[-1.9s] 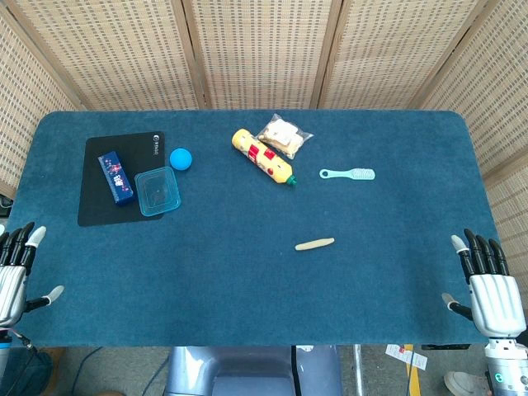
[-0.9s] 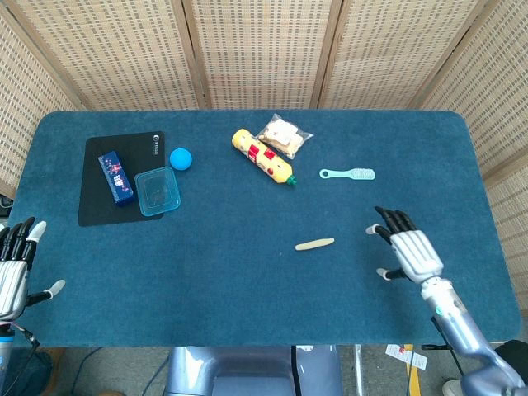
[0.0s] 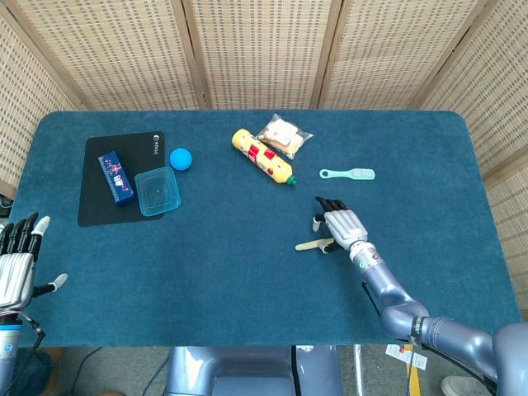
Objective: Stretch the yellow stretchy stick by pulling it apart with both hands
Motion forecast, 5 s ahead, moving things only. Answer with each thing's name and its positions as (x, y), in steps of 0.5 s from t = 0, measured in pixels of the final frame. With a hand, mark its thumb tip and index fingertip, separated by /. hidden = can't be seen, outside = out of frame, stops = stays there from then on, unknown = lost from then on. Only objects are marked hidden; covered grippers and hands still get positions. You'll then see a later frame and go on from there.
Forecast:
yellow stretchy stick: (314, 244) (314, 244) (314, 244) (314, 245) (309, 247) (297, 242) (256, 241) (241, 243) (239, 246) (243, 247) (243, 252)
left robot hand: (66, 276)/(48, 218) (67, 276)/(50, 219) (67, 276)/(50, 219) (67, 276)/(50, 219) (70, 277)/(54, 219) (95, 271)/(92, 215) (136, 265)/(146, 210) (175, 263)/(189, 228) (201, 261)/(217, 241) (207, 260)/(224, 242) (211, 258)/(224, 244)
right robot hand: (320, 245)/(315, 229) (323, 250)/(318, 236) (323, 247)/(319, 237) (323, 246)/(319, 237) (317, 248)/(315, 240) (306, 246)/(304, 237) (266, 245)/(264, 236) (251, 247)/(249, 238) (249, 249)/(247, 241) (252, 251)/(251, 243) (253, 255)/(251, 247)

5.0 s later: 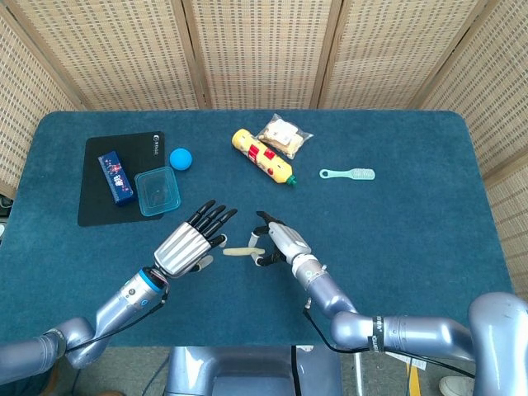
yellow stretchy stick: (243, 252) (243, 254) (242, 256) (242, 257) (243, 258) (243, 258) (245, 257) (241, 250) (237, 242) (231, 232) (219, 220)
left robot hand: (211, 258)/(224, 244) (220, 262)/(232, 249) (223, 262)/(233, 251) (226, 263)/(235, 253) (227, 264)/(236, 255) (228, 263)/(235, 254) (230, 263)/(236, 253) (214, 257)/(217, 249) (191, 250)/(191, 243) (158, 239)/(158, 232) (111, 221)/(110, 214)
right robot hand: (253, 255)/(251, 247) (252, 257)/(250, 249) (251, 259)/(249, 251) (251, 260)/(249, 252) (252, 260)/(250, 252) (252, 261)/(249, 253) (254, 260)/(251, 252) (267, 252)/(265, 245) (284, 243)/(283, 236) (306, 231)/(304, 225) (332, 224)/(331, 218)

